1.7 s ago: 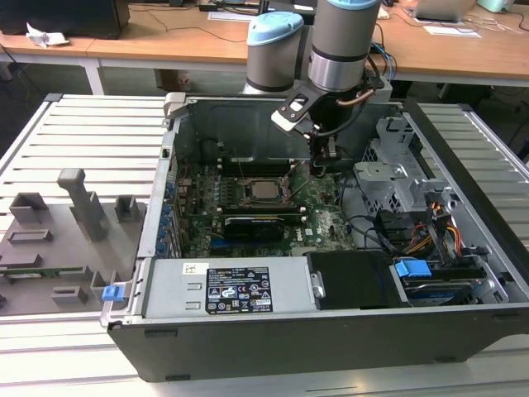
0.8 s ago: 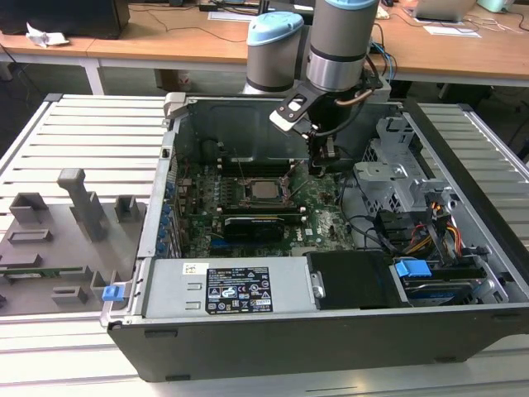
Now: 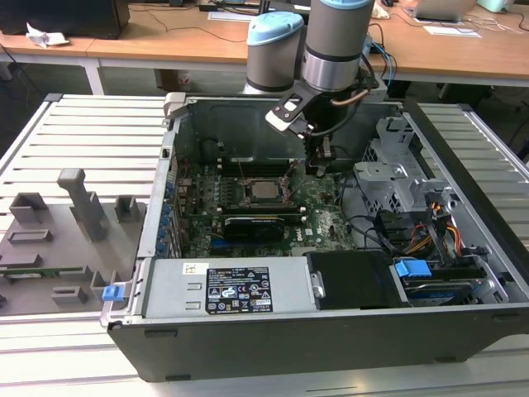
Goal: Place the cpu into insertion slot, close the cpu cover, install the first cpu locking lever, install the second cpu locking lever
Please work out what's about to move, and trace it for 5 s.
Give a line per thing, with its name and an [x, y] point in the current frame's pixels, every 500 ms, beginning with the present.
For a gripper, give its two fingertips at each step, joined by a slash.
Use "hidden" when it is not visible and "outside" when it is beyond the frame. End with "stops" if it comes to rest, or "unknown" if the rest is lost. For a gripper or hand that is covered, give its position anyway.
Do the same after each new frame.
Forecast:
metal CPU socket cover: [293, 179] [292, 179] [290, 179] [289, 178] [288, 178] [287, 178] [286, 177] [282, 179] [271, 188] [266, 191] [266, 191]
gripper: [311, 173]/[311, 173] [308, 174]/[308, 173] [306, 174]/[306, 173] [305, 174]/[305, 174] [302, 174]/[302, 174] [301, 174]/[300, 174] [299, 175]/[298, 175] [296, 175]/[296, 175] stops

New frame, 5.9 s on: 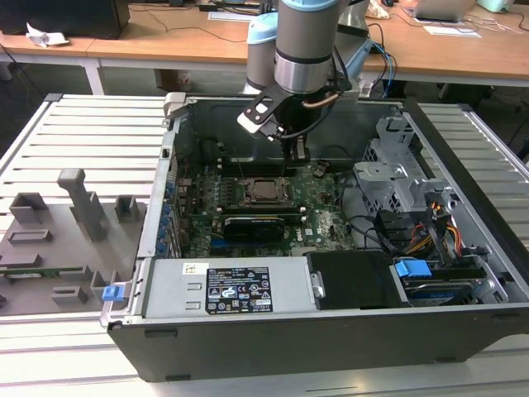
gripper: [289, 175]/[289, 175] [286, 175]/[286, 175] [283, 176]/[283, 175] [280, 176]/[280, 175] [276, 176]/[275, 175] [273, 176]/[273, 175] [271, 176]/[271, 175] [270, 173]/[270, 173] [271, 164]/[271, 164] stops

